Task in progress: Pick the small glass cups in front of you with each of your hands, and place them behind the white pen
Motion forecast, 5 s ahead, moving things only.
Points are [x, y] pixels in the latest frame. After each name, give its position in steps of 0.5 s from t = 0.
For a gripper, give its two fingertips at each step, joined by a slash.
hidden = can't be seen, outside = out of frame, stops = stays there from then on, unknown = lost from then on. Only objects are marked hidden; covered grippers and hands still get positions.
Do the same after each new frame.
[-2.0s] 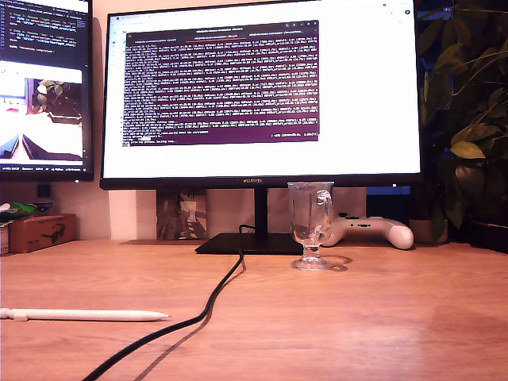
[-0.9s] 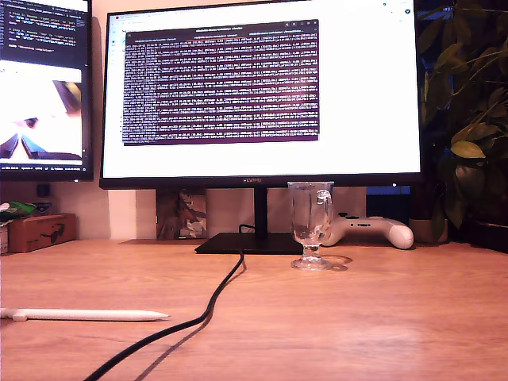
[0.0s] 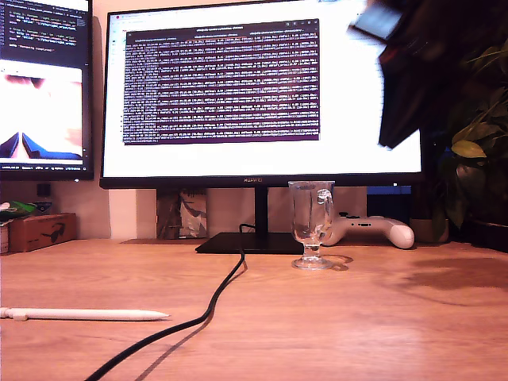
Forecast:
clear glass cup with handle: [311, 221] [311, 221] [311, 221] [305, 221] [299, 220] [298, 220] [297, 220] [297, 220] [297, 220] [297, 220] [285, 220]
right gripper: [380, 144]/[390, 148] [348, 169]/[366, 173] [316, 193]/[343, 197] [310, 199]/[328, 199] [308, 199]/[321, 198] [307, 199]/[320, 198] [306, 199]/[319, 197] [306, 199]/[318, 197] [306, 199]/[318, 197] [306, 200]/[319, 198] [296, 196]/[309, 195]

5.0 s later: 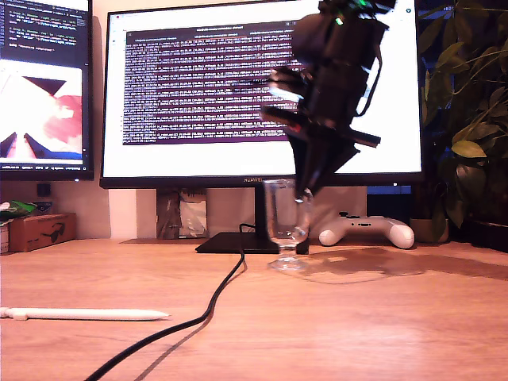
clear glass cup with handle: [287, 221] [259, 209] [162, 181] [160, 192] [158, 203] [141, 198] [131, 193] [133, 207] [138, 213] [142, 214] [142, 222]
clear glass cup with handle: hidden hidden [20, 198] [37, 194] [55, 189] [62, 189] [55, 214] [62, 216] [66, 218] [66, 226] [68, 227]
left gripper: outside outside outside outside [40, 163]/[25, 167] [38, 164]/[23, 169] [31, 187]/[16, 191] [38, 191]/[23, 195] [42, 195]/[27, 199] [42, 203]/[28, 207] [43, 204]/[29, 208]
right gripper: [298, 198]/[311, 197] [270, 168]/[279, 171] [178, 147]/[193, 148] [175, 156]/[190, 157] [171, 165]/[187, 166] [155, 158]/[172, 159] [146, 154]/[164, 155] [148, 169]/[166, 169] [151, 175]/[170, 175] [155, 175]/[174, 175] [155, 185]/[173, 184]

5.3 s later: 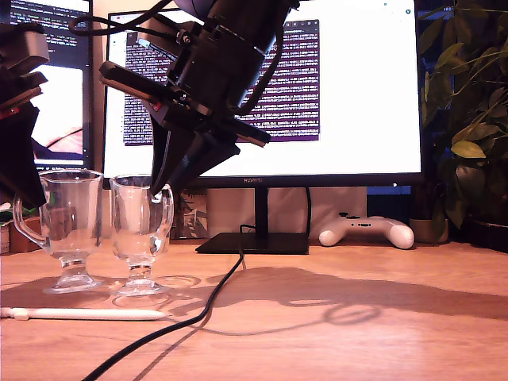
clear glass cup with handle: [141, 230] [141, 233] [141, 236] [141, 239] stops
clear glass cup with handle: [68, 225] [70, 230] [71, 234] [72, 239] stops
left gripper: [44, 202]/[30, 207] [44, 202]/[26, 208] [44, 202]/[22, 208] [44, 202]/[17, 209] outside outside outside outside outside outside outside
right gripper: [154, 194]/[172, 194] [152, 188]/[172, 193] [150, 182]/[172, 192] [148, 176]/[171, 190] [226, 154]/[234, 157] [295, 170]/[300, 172] [362, 196]/[368, 199] [416, 217]/[422, 220] outside outside outside

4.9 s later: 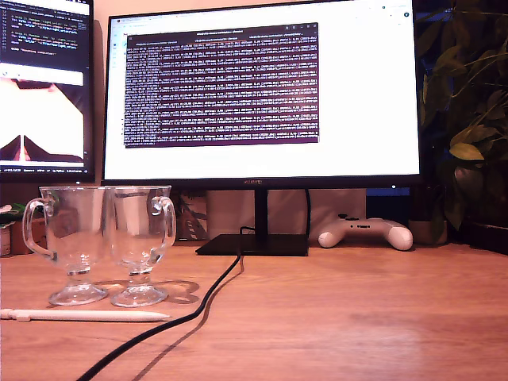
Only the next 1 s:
clear glass cup with handle: [72, 240] [75, 245] [79, 249]

